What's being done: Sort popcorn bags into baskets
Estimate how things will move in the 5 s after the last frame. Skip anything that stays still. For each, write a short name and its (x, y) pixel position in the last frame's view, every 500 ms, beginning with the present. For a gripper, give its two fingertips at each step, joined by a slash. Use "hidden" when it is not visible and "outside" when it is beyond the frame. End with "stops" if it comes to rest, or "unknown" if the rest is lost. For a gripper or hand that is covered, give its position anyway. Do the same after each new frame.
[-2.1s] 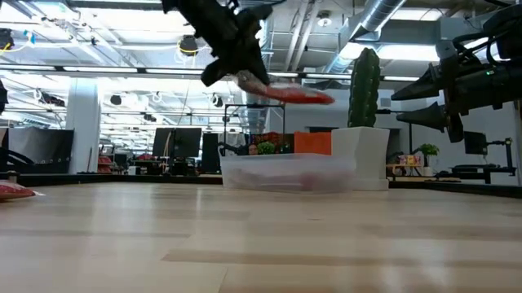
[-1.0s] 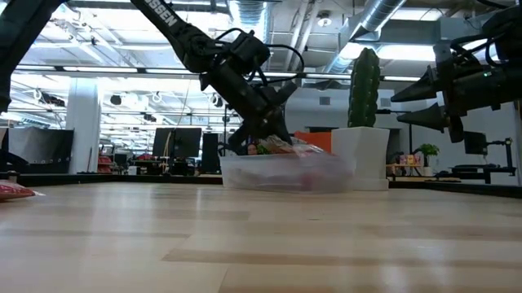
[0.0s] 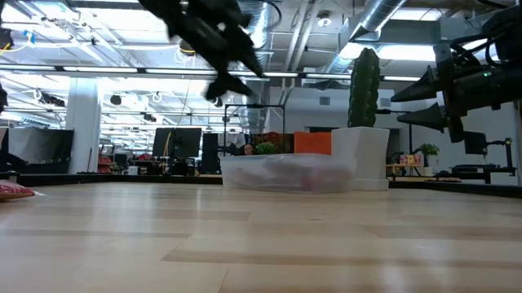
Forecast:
red popcorn bag: (8, 190) (8, 190) (8, 190) (8, 190) (22, 178) (51, 164) (146, 141) (240, 118) (267, 119) (277, 126) (273, 143)
robot's left gripper: (263, 96)/(272, 78) (115, 51)/(126, 29) outside/(5, 103) outside outside (41, 143)/(41, 143) (231, 60)/(231, 60) (262, 81)/(262, 81) (277, 96)/(277, 96) (283, 104)/(283, 104) (280, 123)/(280, 122)

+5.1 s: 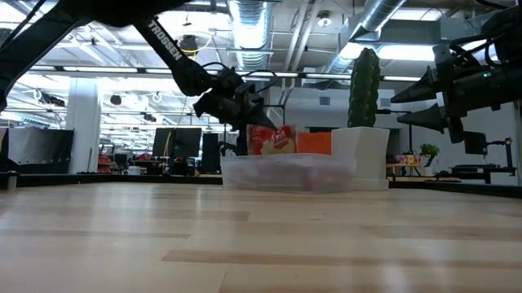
red popcorn bag: (272, 146) (268, 170) stops
red popcorn bag: hidden hidden hidden hidden hidden hidden hidden (34, 203) (105, 194) (110, 195) (123, 192)
robot's left gripper: (278, 130)/(278, 127) (263, 145)/(266, 133) (235, 97)/(235, 80) (108, 7)/outside outside outside outside outside (88, 196)/(108, 194) (108, 158)/(143, 149) (97, 202)/(148, 191)

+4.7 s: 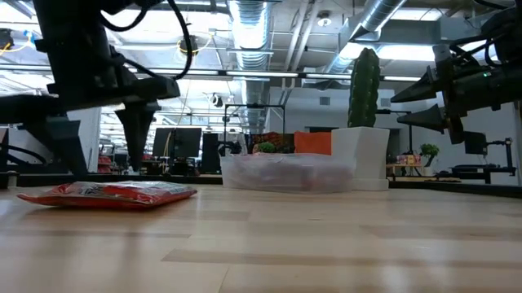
red popcorn bag: (110, 195) (132, 190) (166, 167) (222, 128) (263, 118) (282, 139) (293, 154) (294, 158) stops
robot's left gripper: (95, 175)/(143, 165) (100, 215)/(132, 208) (150, 179)/(151, 179) (233, 110)/(233, 110) (264, 115)/(264, 115) (293, 139)/(294, 139) (300, 146)/(306, 140) (297, 132)/(309, 118) (266, 14)/outside outside (170, 54)/(169, 32)
robot's right gripper: (392, 99)/(399, 119) (392, 99)/(399, 119) (392, 99)/(399, 119) (392, 99)/(399, 119) (392, 99)/(399, 119) (392, 99)/(399, 119) (392, 99)/(399, 119) (392, 99)/(399, 119) (392, 94)/(397, 115) (421, 1)/(403, 29) (415, 21)/(400, 46)

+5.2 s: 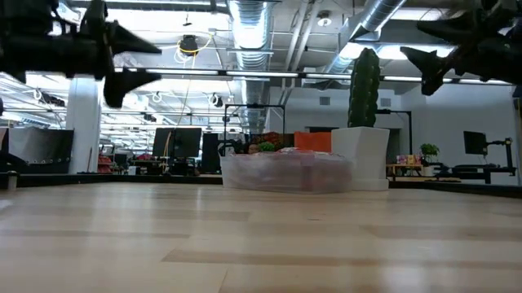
robot's left gripper: (163, 70)/(162, 47) (151, 48)/(146, 22) (138, 40)/(128, 10) (138, 42)/(128, 13) (139, 67)/(130, 41) (139, 77)/(131, 55) (139, 78)/(131, 55) (138, 83)/(130, 61) stops
robot's right gripper: (420, 23)/(402, 48) (429, 14)/(407, 40) (401, 34)/(390, 59) (402, 30)/(395, 53) (406, 55)/(399, 75) (405, 69)/(399, 86) (405, 73)/(399, 89) stops

